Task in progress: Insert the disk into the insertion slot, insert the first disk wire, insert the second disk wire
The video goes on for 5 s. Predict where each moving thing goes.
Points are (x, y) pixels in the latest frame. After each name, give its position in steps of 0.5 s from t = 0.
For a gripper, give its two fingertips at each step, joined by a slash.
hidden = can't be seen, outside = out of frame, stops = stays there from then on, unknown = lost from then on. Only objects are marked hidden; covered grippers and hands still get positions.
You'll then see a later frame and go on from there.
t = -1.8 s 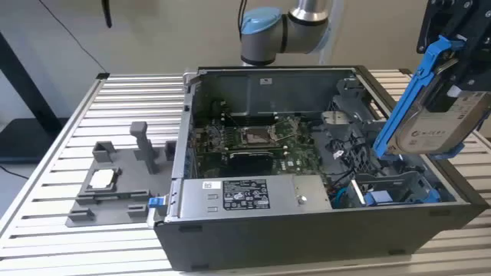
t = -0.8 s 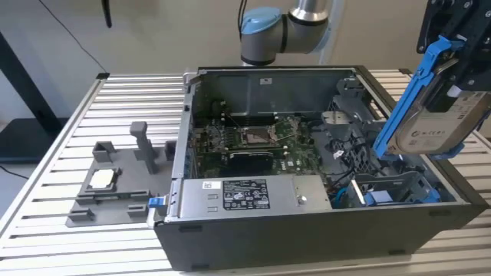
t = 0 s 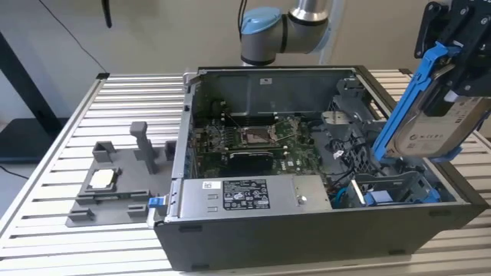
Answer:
hard disk in blue caddy: (446, 108) (444, 111) (443, 113) (441, 116) (440, 118) (437, 122) (434, 126) (432, 130) (429, 133) (427, 136) (424, 140)
gripper: (420, 103)/(431, 114) (418, 106)/(429, 118) (417, 108)/(428, 119) (416, 109)/(427, 120) (413, 113)/(424, 124) (411, 117)/(421, 129) (408, 121)/(418, 133) (406, 125)/(416, 137) (404, 128)/(414, 140) (402, 131)/(412, 143) (400, 134)/(410, 146)

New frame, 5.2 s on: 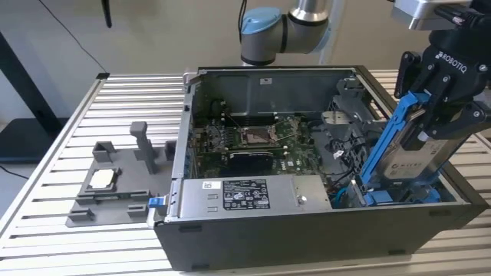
hard disk in blue caddy: (423, 141) (422, 143) (420, 146) (417, 149) (414, 153) (411, 154) (405, 162) (396, 176) (387, 191) (378, 205) (378, 205)
gripper: (400, 135)/(409, 147) (398, 138)/(407, 149) (396, 140)/(405, 152) (394, 143)/(403, 155) (391, 146)/(400, 158) (389, 147)/(397, 158) (388, 146)/(396, 158) (387, 145)/(397, 159) (387, 144)/(398, 159) (390, 143)/(401, 158) (394, 140)/(405, 155)

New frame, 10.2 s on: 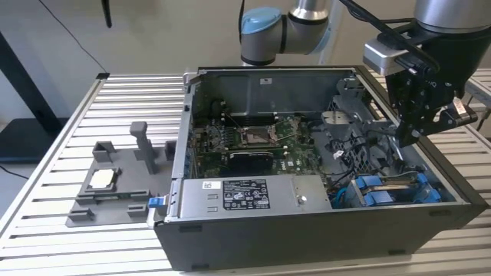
gripper: (402, 137)/(406, 141) (402, 137)/(406, 142) (399, 139)/(404, 143) (398, 142)/(402, 146) (397, 145)/(401, 149) (397, 147)/(401, 151) (398, 148)/(402, 152) stops

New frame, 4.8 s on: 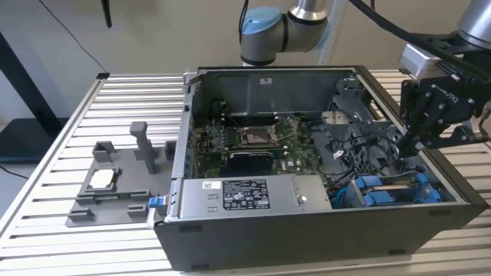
gripper: (403, 149)/(406, 153) (401, 147)/(405, 151) (405, 152)/(409, 157) (406, 154)/(409, 159) (406, 156)/(409, 161) (407, 158)/(410, 163) (406, 158)/(410, 163) (405, 161)/(408, 166) (403, 163)/(407, 168) stops

